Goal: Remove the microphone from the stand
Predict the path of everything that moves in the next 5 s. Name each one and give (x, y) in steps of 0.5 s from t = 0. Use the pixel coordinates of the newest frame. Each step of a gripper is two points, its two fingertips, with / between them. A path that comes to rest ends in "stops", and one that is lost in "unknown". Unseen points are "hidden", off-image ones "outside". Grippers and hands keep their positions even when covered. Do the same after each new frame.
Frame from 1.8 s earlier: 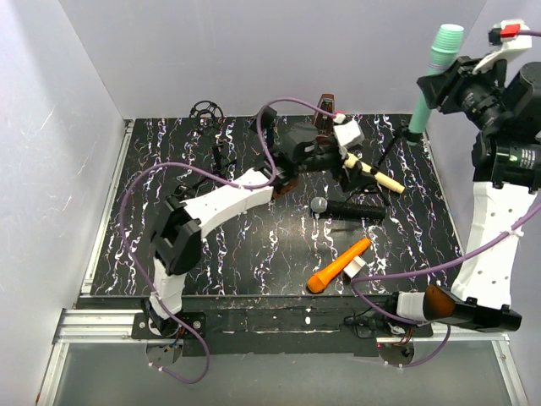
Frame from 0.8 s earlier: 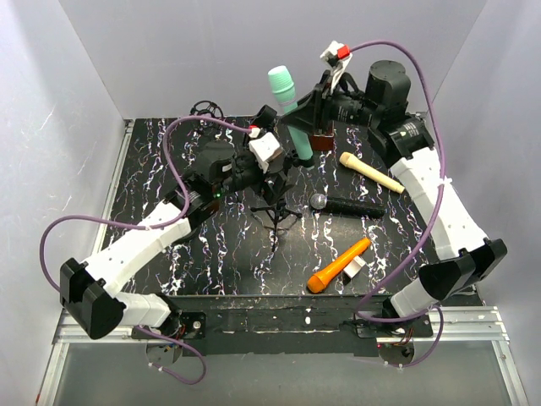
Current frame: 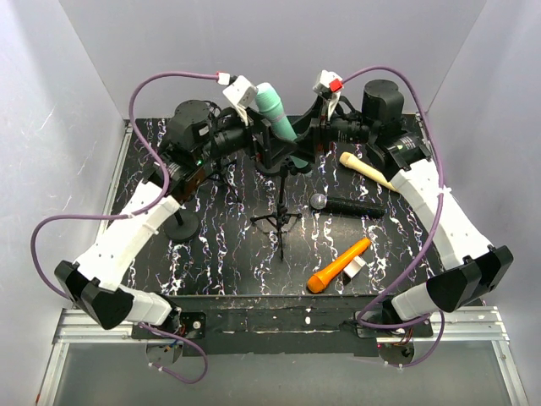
mint green microphone: (281, 124) (277, 122) (274, 126) (260, 109) (232, 82) (235, 89) (241, 100) (247, 102) (323, 98) (380, 145) (366, 183)
robot's left gripper: (275, 122)/(298, 142) (285, 128)/(305, 145) (273, 103)/(284, 108) (263, 87)/(273, 90) (225, 50)/(237, 54) (238, 66)/(249, 73) (249, 79)/(256, 88) (243, 72)/(263, 91) (230, 62)/(256, 86) (233, 78)/(258, 101) (243, 89)/(267, 117)
robot's right gripper: (280, 150)/(286, 131) (286, 158)/(290, 149) (287, 164)/(290, 155) (289, 165)/(293, 153) (292, 194)/(298, 175) (281, 140)/(291, 115) (246, 133)/(253, 113) (243, 121)/(246, 112) (318, 93)/(325, 87) (385, 170)/(391, 163) (369, 194)/(370, 186)

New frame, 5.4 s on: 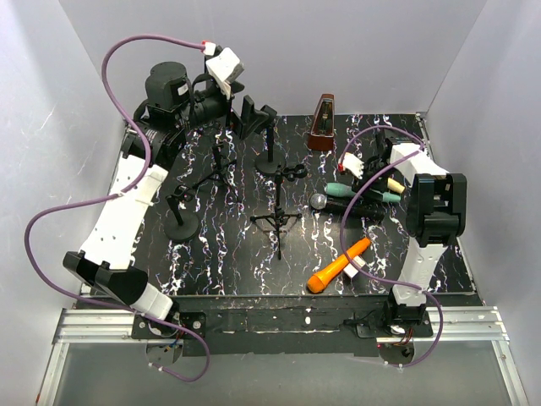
black tripod microphone stand with clip: (278, 208) (278, 208) (278, 208) (280, 203) (275, 185) (274, 181) (275, 181) (272, 179) (276, 180) stops
black microphone with silver head: (347, 207) (342, 226) stops
robot's left gripper: (244, 87)/(268, 115) (257, 122)/(269, 151) (283, 155)/(284, 183) (290, 160)/(292, 171) (264, 138)/(275, 142) (262, 138)/(273, 140) (263, 137)/(274, 139) (259, 135)/(270, 137) (265, 137)/(276, 139) stops
robot's right gripper: (367, 203)/(369, 188) (356, 188)/(367, 168) (327, 191)/(334, 181) (315, 184)/(325, 175) (289, 187)/(297, 187) (280, 186)/(287, 187) (279, 188)/(279, 188) (276, 185)/(280, 168) (286, 180)/(295, 166) (284, 194)/(293, 186) (283, 195)/(291, 187)

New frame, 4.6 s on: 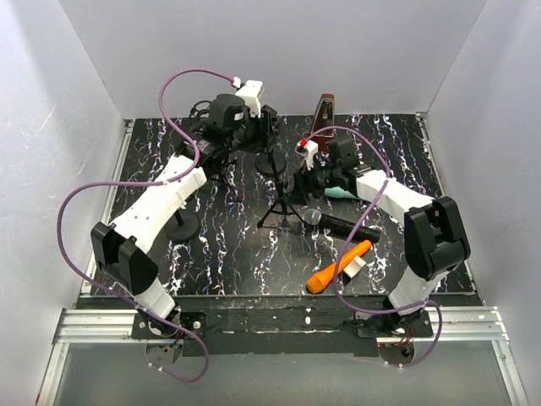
robot's left gripper: (265, 137)/(276, 139) (266, 137)/(276, 139) (267, 138)/(277, 140) (265, 136)/(276, 138) (267, 138)/(277, 141) (267, 138)/(277, 141) (267, 138)/(277, 140) (268, 138)/(278, 140) (268, 138)/(278, 140) (267, 137)/(278, 140) (274, 136)/(290, 145)
robot's right gripper: (287, 201)/(296, 192) (281, 192)/(288, 185) (283, 190)/(287, 187) (284, 185)/(284, 185) (292, 190)/(293, 172) (285, 183)/(293, 171) (282, 189)/(291, 182) (289, 205)/(299, 198) (280, 188)/(288, 183) (290, 208)/(300, 203) (310, 173)/(325, 167)

